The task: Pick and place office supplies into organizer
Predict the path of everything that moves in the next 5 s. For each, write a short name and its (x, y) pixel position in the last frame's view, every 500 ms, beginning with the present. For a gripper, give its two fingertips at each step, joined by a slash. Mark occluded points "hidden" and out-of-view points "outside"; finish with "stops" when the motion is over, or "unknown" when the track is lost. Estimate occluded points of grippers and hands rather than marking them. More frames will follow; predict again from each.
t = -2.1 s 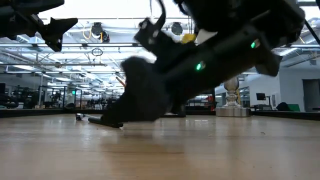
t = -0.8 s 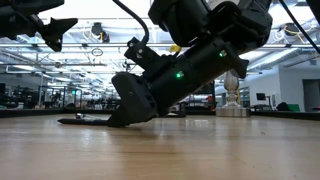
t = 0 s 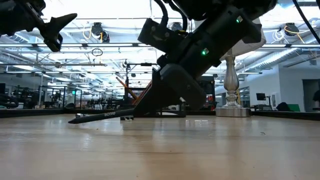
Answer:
black pen with white logo: (104, 116) (100, 117) (86, 86) (87, 74) (89, 76) (93, 77) (99, 78) (110, 63) (122, 34) (129, 19) (136, 19)
robot's left gripper: (77, 15)/outside (75, 51)/(69, 28) (75, 65)/(72, 39) (98, 70)/(99, 42) (87, 101)/(92, 78) (88, 96)/(90, 84) (93, 88)/(93, 85) (104, 80)/(104, 77) (124, 38)/(124, 35) (130, 30)/(131, 28) (136, 25)/(137, 23)
robot's right gripper: (137, 113)/(137, 112) (135, 113)/(135, 111) (124, 83)/(124, 82) (127, 73)/(126, 72) (130, 75)/(129, 74) (130, 76)/(130, 75) (134, 73)/(133, 70) (156, 34)/(156, 36) (177, 30)/(178, 38) (173, 7)/(172, 20) outside/(172, 14)

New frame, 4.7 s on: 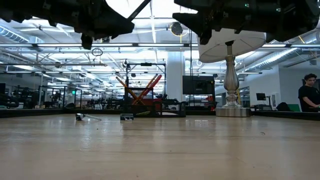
black pen with white logo: (132, 17) (140, 21) (148, 24) (152, 26) (152, 26) (146, 45) (146, 59) (141, 67) (137, 75) (137, 86) (139, 93)
robot's left gripper: (133, 29)/(134, 27) (140, 24)/(140, 21) (147, 38)/(148, 35) (153, 38)/(154, 36) (153, 38)/(154, 36) (135, 72)/(140, 64) (103, 66)/(110, 52) (96, 68)/(99, 49) (96, 68)/(99, 51) (96, 68)/(99, 51) (96, 72)/(98, 54)
robot's right gripper: (173, 2)/(172, 16) outside/(167, 13) (146, 9)/(146, 23) (147, 4)/(147, 16) (147, 8)/(147, 9) (146, 20)/(146, 21) (145, 41)/(146, 42) (138, 40)/(139, 40) (132, 66)/(133, 66) (132, 75)/(134, 76) (116, 61)/(121, 63)

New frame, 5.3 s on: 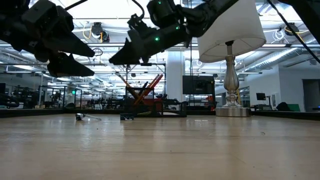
black binder clip: (127, 117) (127, 117) (127, 117) (127, 117) (127, 117) (127, 117) (126, 117) (127, 112) (128, 103) (130, 95) (131, 89)
robot's left gripper: (95, 74)/(95, 54) (95, 73)/(94, 52) (96, 70)/(95, 50) (98, 67)/(97, 48) (99, 66)/(98, 45) (99, 65)/(98, 45) (99, 66)/(98, 45) (99, 66)/(98, 45) (99, 66)/(98, 46) stops
robot's right gripper: (110, 61)/(114, 63) (125, 91)/(125, 89) (130, 101)/(130, 100) (128, 100)/(128, 99) (127, 109)/(128, 108) (126, 120)/(126, 118) (137, 132)/(137, 132) (133, 125)/(133, 125) (127, 98)/(127, 98) (128, 90)/(129, 90) (133, 80)/(133, 80)

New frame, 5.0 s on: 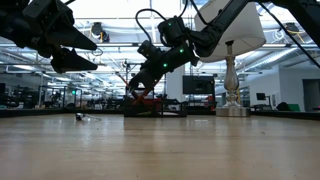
black binder clip: (131, 89) (137, 97) (139, 106) (139, 111) stops
black pen: hidden hidden hidden hidden hidden hidden hidden hidden (2, 123) (15, 125) (29, 122)
robot's left gripper: (98, 67)/(97, 48) (98, 68)/(97, 48) (98, 68)/(97, 48) (97, 70)/(93, 48) (70, 86)/(41, 58) (17, 90)/outside (20, 108)/outside (14, 116)/outside (9, 116)/outside (27, 135)/outside (39, 131)/(36, 131)
robot's right gripper: (133, 80)/(133, 80) (137, 86)/(137, 86) (137, 89)/(139, 86) (126, 87)/(128, 84) (110, 83)/(112, 80) (101, 39)/(105, 43) outside/(95, 11) (93, 16)/(99, 26) (94, 18)/(99, 27) (106, 25)/(110, 34) (108, 25)/(112, 34)

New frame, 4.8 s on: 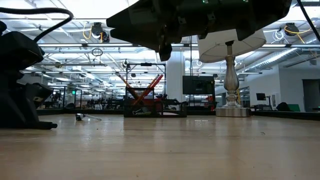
black pen: (20, 125) (42, 116) (60, 102) (78, 88) (95, 73) (95, 73) (98, 74) (102, 79) (113, 89) (137, 69) (140, 71)
robot's left gripper: (31, 138)/(18, 139) (65, 117)/(63, 117) (93, 94)/(92, 93) (108, 72)/(108, 71) (113, 69)/(112, 68) (114, 70)/(113, 68) (115, 70)/(115, 69) (118, 73)/(118, 69) (116, 92)/(116, 83) (107, 61)/(101, 43) (106, 61)/(101, 46)
robot's right gripper: (108, 26)/(112, 34) (111, 36)/(114, 44) (134, 83)/(139, 91) (127, 73)/(138, 88) (124, 61)/(131, 75) (122, 60)/(127, 70) (124, 64)/(126, 68) (126, 66)/(126, 67) (130, 76)/(131, 77) (150, 48)/(151, 48) (151, 45)/(152, 45)

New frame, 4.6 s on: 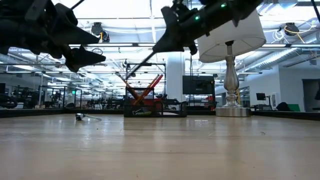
black pen: (142, 64) (140, 72) (138, 81) (138, 89) (138, 94) stops
robot's left gripper: (106, 58)/(99, 41) (105, 62)/(100, 47) (102, 70)/(98, 57) (101, 72)/(96, 58) (101, 73)/(97, 59) (92, 87)/(87, 77) (86, 101)/(76, 100) (86, 106)/(82, 109) (86, 111)/(80, 114) (86, 122)/(81, 126) (82, 127)/(79, 129)
robot's right gripper: (153, 49)/(154, 50) (151, 49)/(152, 49) (142, 70)/(143, 70) (141, 79)/(143, 79) (130, 70)/(134, 70) (120, 46)/(122, 52) (110, 40)/(113, 51) (115, 47)/(119, 57) (110, 41)/(114, 52) stops

